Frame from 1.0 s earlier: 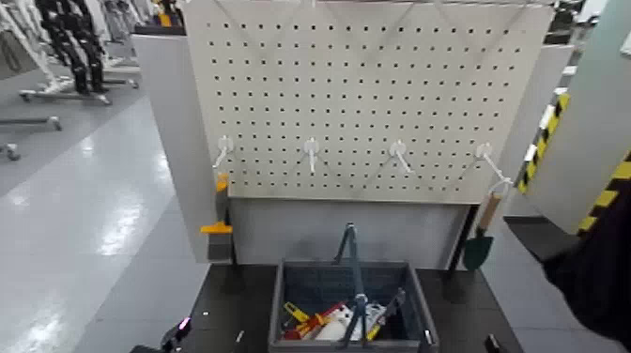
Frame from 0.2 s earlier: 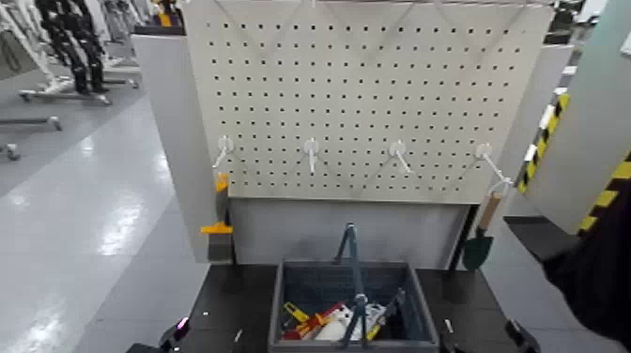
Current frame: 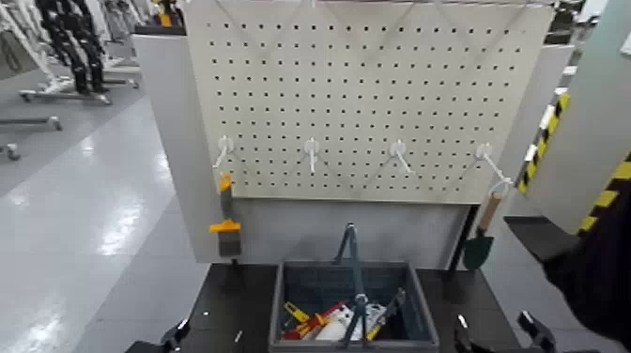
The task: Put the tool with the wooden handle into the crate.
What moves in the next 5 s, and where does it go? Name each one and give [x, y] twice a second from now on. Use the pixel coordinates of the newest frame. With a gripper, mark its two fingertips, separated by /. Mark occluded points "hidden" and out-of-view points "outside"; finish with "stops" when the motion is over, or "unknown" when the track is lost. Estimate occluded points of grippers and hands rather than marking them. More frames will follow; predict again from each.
green trowel with wooden handle: [481, 236] [481, 236] [481, 236] [481, 236] [481, 236] [481, 236] [481, 236] [485, 238] [492, 243] stops
robot's right gripper: [457, 326]/[520, 319] [489, 308]/[547, 295] [501, 283]/[552, 264] [505, 268]/[549, 246] [497, 255]/[534, 231] [485, 244]/[514, 220] [476, 231]/[501, 209] [475, 218]/[483, 211] [479, 214]/[481, 213] [479, 215]/[481, 213] [485, 211]/[487, 209]

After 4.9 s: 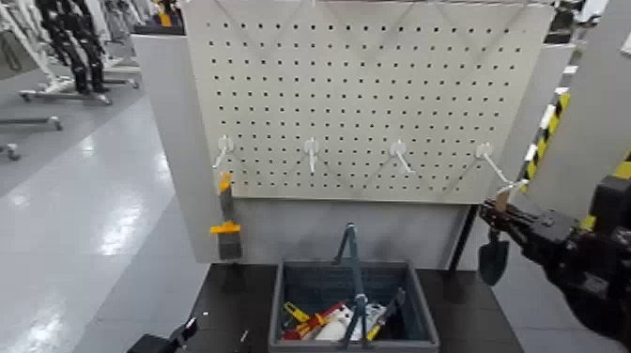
green trowel with wooden handle: [496, 242] [490, 242] [469, 250] [440, 262] [410, 274] [394, 298] [389, 309] stops
robot's right gripper: [484, 211]/[486, 210] [484, 210]/[486, 209] [478, 206]/[480, 205] [452, 224]/[454, 224] [414, 241]/[415, 240] [391, 252]/[396, 250] [395, 254]/[414, 247] [402, 256]/[434, 248] [420, 270]/[463, 266] [435, 291]/[488, 287] [441, 315]/[502, 314]

